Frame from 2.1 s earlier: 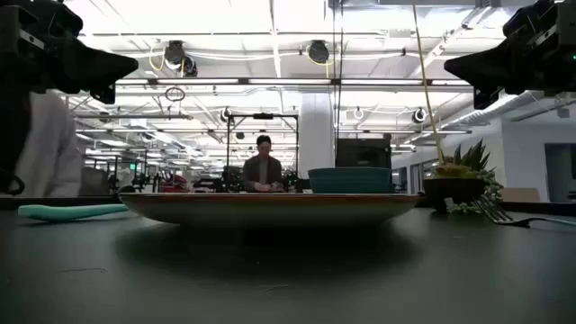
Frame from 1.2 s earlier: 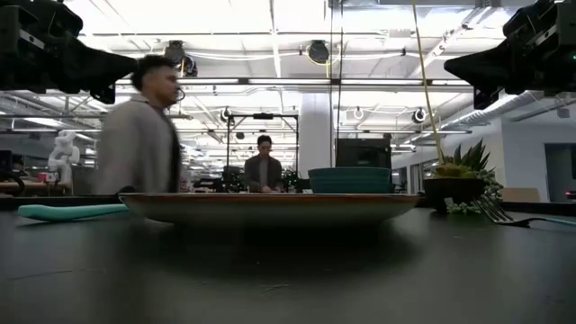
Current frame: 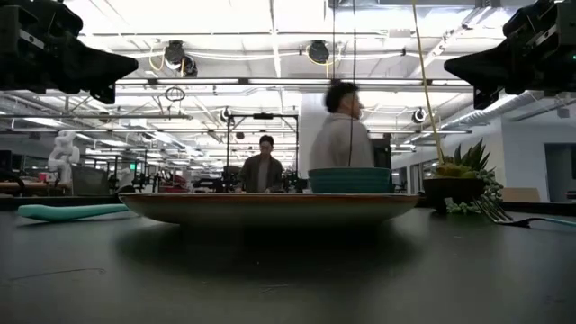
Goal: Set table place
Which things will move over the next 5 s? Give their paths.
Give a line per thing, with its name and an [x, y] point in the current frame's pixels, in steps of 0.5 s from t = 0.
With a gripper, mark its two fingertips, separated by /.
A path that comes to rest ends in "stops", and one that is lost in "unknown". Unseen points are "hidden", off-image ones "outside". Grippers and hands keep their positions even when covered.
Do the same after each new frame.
left gripper: [138, 63]/[137, 67] [138, 63]/[137, 67] [138, 63]/[137, 67] [138, 59]/[137, 62] [137, 47]/[137, 51] [138, 42]/[139, 46] [144, 53]/[144, 57] [174, 45]/[174, 49] [235, 55]/[234, 60] [273, 51]/[272, 55] [303, 42]/[303, 46]
right gripper: [445, 64]/[445, 67] [445, 64]/[445, 67] [445, 64]/[445, 67] [444, 55]/[444, 59] [444, 55]/[444, 58] stops

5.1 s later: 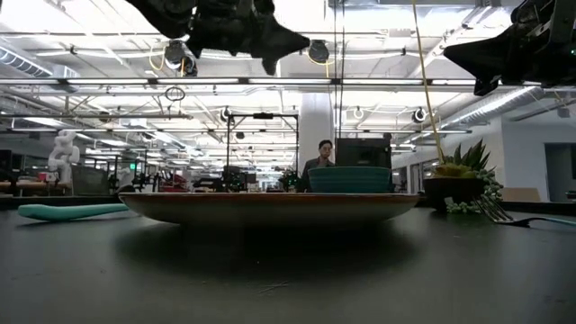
left gripper: [310, 40]/[309, 44] [325, 58]/[323, 61] [340, 75]/[338, 78] [325, 111]/[325, 111] [314, 135]/[318, 134] [318, 141]/[330, 140] [315, 156]/[332, 155] [314, 168]/[332, 166] [316, 175]/[334, 172] [315, 182]/[332, 178] [323, 186]/[335, 179]
right gripper: [444, 50]/[444, 54] [444, 50]/[444, 54] [444, 50]/[444, 54] [444, 50]/[444, 55] [443, 53]/[443, 57] [441, 60]/[441, 65] stops

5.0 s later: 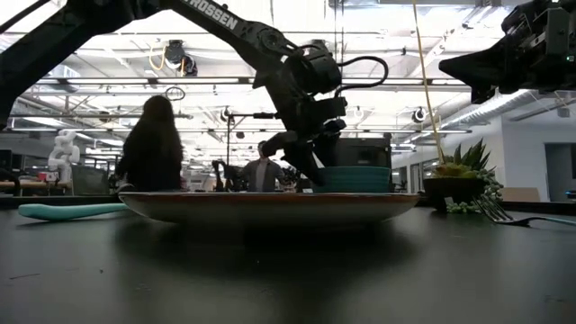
teal ribbed bowl: [349, 190] [351, 190] [347, 173] [343, 155] [337, 131] [331, 106] [314, 58] [295, 52] [285, 81] [281, 103] [273, 108]
left gripper: [322, 186]/[336, 179] [327, 184]/[332, 180] [323, 169]/[328, 166] [319, 154]/[323, 150] [308, 127]/[313, 123] [296, 99]/[302, 96] [278, 49]/[283, 46] [255, 40]/[261, 37] [239, 68]/[246, 65] [229, 90]/[236, 88] [219, 95]/[226, 92]

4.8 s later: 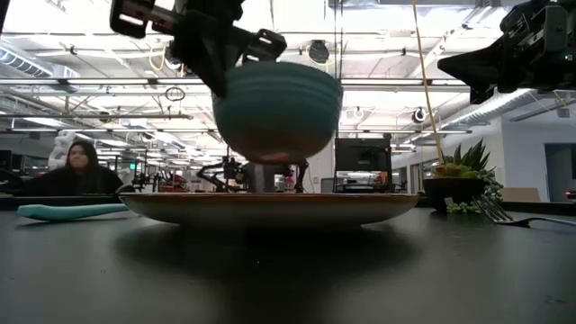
teal ribbed bowl: [278, 112] [262, 100] [252, 113] [253, 118] [257, 120] [256, 153] [257, 158] [260, 161] [261, 169] [252, 169] [250, 169]
left gripper: [222, 98]/[229, 95] [212, 88]/[219, 86] [198, 102]/[206, 99] [196, 107]/[204, 105] [198, 110]/[206, 107] [196, 141]/[204, 138] [195, 145]/[203, 143] [200, 149]/[208, 146] [202, 159]/[211, 155] [188, 161]/[202, 156] [195, 157]/[212, 152]

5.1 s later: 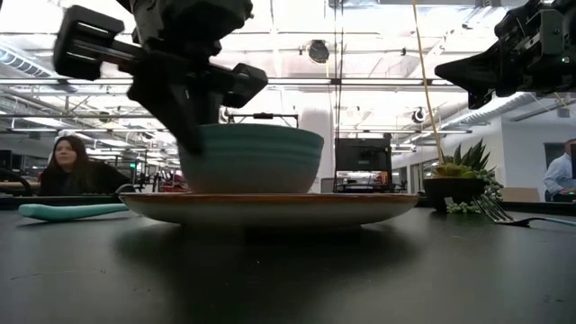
left gripper: [197, 156]/[215, 151] [214, 146]/[230, 144] [213, 134]/[227, 131] [218, 104]/[227, 101] [212, 78]/[218, 75] [170, 70]/[176, 66] [156, 73]/[164, 67] [149, 81]/[154, 74] [143, 47]/[146, 43] [142, 48]/[144, 45] [135, 64]/[138, 61]

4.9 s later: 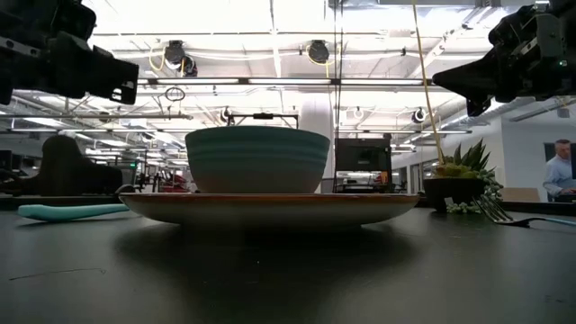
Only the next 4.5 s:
left gripper: [135, 72]/[139, 67] [136, 30]/[137, 33] [144, 40]/[143, 42] [145, 63]/[144, 67] [145, 73]/[144, 76] [145, 72]/[144, 76] [146, 72]/[145, 76] [144, 76]/[143, 81] [142, 69]/[141, 74] [144, 60]/[143, 65]
right gripper: [432, 76]/[433, 81] [432, 76]/[433, 81] [432, 76]/[433, 81] [431, 85]/[432, 89] [426, 77]/[424, 85] [418, 57]/[412, 72] [411, 38]/[401, 58] [402, 46]/[400, 42] [416, 86]/[394, 87] [451, 62]/[414, 63]

